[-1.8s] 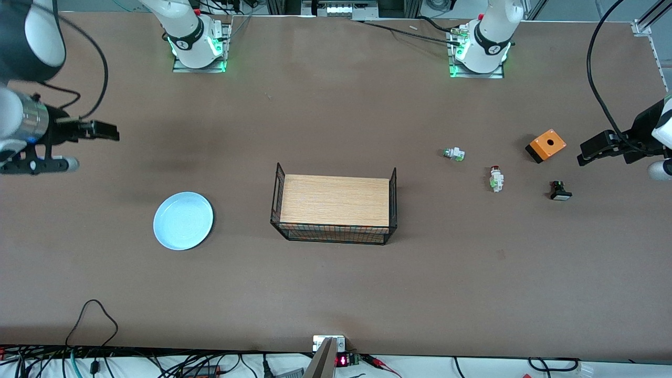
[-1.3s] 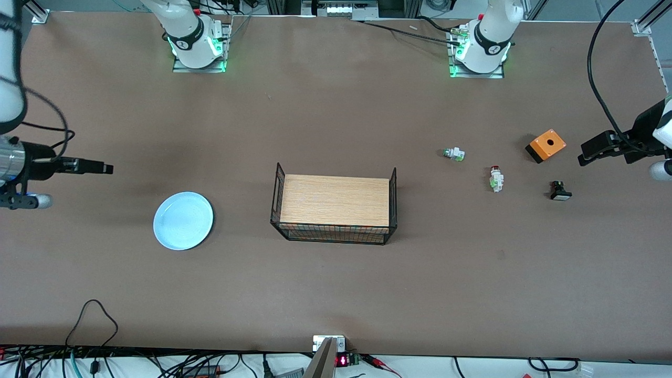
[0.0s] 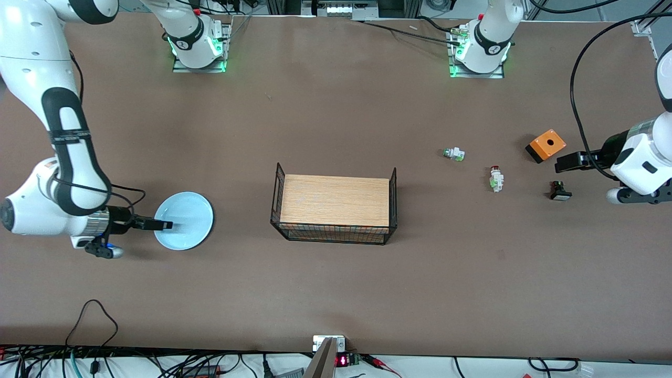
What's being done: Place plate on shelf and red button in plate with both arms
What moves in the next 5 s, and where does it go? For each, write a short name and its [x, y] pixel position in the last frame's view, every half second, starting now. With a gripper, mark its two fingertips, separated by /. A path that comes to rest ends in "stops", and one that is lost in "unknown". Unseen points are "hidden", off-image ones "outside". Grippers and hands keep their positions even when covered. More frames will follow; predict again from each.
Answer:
light blue plate: [183, 220] [183, 220] [183, 220] [185, 220] [188, 230] [190, 225] [191, 213] [196, 191] [219, 171] [276, 157] [309, 163]
red button with white-green body: [497, 178] [497, 178] [497, 178] [497, 178] [497, 178] [497, 178] [496, 179] [495, 180] [498, 182] [521, 185] [554, 178]
robot's left gripper: [556, 169]/[595, 166] [512, 178]/[546, 178] [493, 191]/[523, 191] [484, 192]/[513, 192] [480, 188]/[506, 188] [482, 185]/[508, 183] [485, 181]/[510, 179] [482, 179]/[498, 179] [488, 183]/[497, 183] [511, 183]/[522, 183] [551, 175]/[565, 175]
robot's right gripper: [151, 221]/[170, 225] [148, 228]/[168, 229] [146, 230]/[166, 229] [155, 231]/[164, 231] [159, 230]/[159, 230] [161, 226]/[162, 226] [159, 217]/[159, 217] [155, 198]/[155, 198] [179, 170]/[179, 170] [238, 152]/[239, 153] [277, 161]/[277, 161]

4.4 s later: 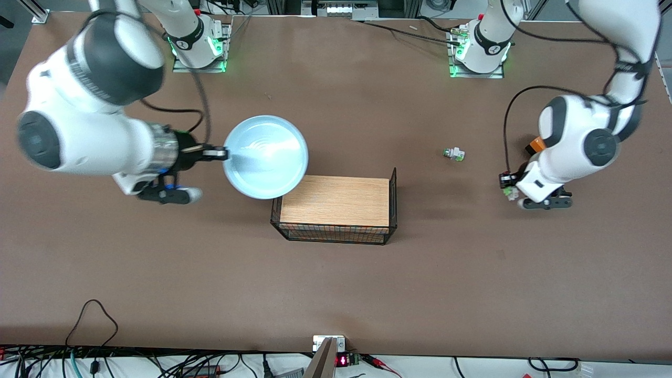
light blue plate: [266, 156] [304, 161] [327, 170] [343, 178] [348, 183] [349, 187] [349, 190] stops
red button with white-green body: [509, 187] [551, 179] [561, 176] [564, 174] [564, 174] [562, 174] [560, 173] [558, 172] [558, 172] [551, 171] [513, 162]
robot's left gripper: [502, 186]/[513, 185] [543, 175]/[556, 175] [556, 168]/[570, 168] [551, 169]/[565, 170] [551, 169]/[565, 169] [550, 169]/[565, 169] [545, 168]/[559, 168] [545, 168]/[559, 168] [545, 168]/[559, 168] [539, 167]/[553, 168] [508, 160]/[523, 162]
robot's right gripper: [226, 154]/[226, 155] [265, 158]/[266, 158] [297, 168]/[298, 168] [308, 176]/[308, 176] [314, 182]/[314, 182] [313, 185]/[313, 185] [313, 188]/[314, 188] [308, 189]/[318, 190] [305, 187]/[336, 190] [289, 170]/[321, 174] [212, 157]/[250, 158]

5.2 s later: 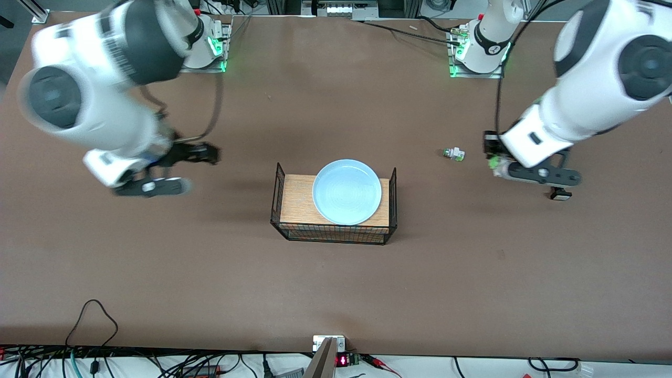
red button with white-green body: [497, 158] hidden hidden hidden hidden hidden hidden hidden hidden [352, 190] [352, 190]
robot's left gripper: [487, 155]/[501, 157] [419, 149]/[433, 152] [382, 164]/[394, 168] [361, 173]/[373, 176] [348, 178]/[359, 181] [343, 186]/[354, 189] [339, 189]/[357, 194] [332, 188]/[365, 197] [399, 190]/[438, 194] [480, 175]/[523, 171] [523, 180]/[565, 175]
robot's right gripper: [172, 162]/[211, 161] [108, 162]/[148, 162] [91, 154]/[132, 154] [85, 148]/[124, 149] [82, 143]/[121, 142] [84, 112]/[123, 110] [84, 106]/[125, 105] [89, 95]/[127, 94] [85, 107]/[124, 106] [73, 121]/[113, 122] [79, 113]/[120, 113]

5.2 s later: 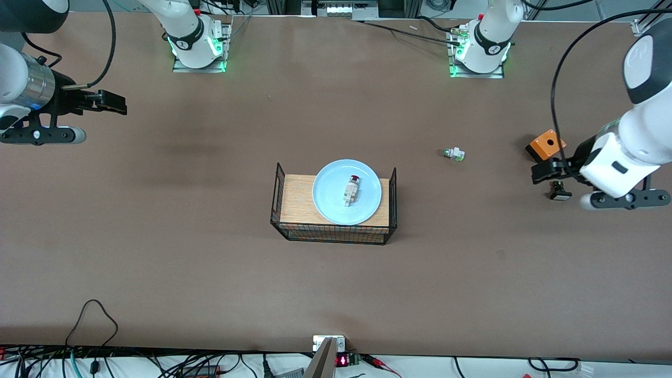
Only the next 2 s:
robot's left gripper: [533, 180]/[574, 178] [540, 169]/[580, 168] [548, 171]/[588, 170] [551, 171]/[591, 168] [560, 166]/[602, 167]
robot's right gripper: [83, 111]/[123, 111] [85, 104]/[125, 104] [75, 113]/[115, 114] [73, 123]/[114, 123] [73, 129]/[114, 128]

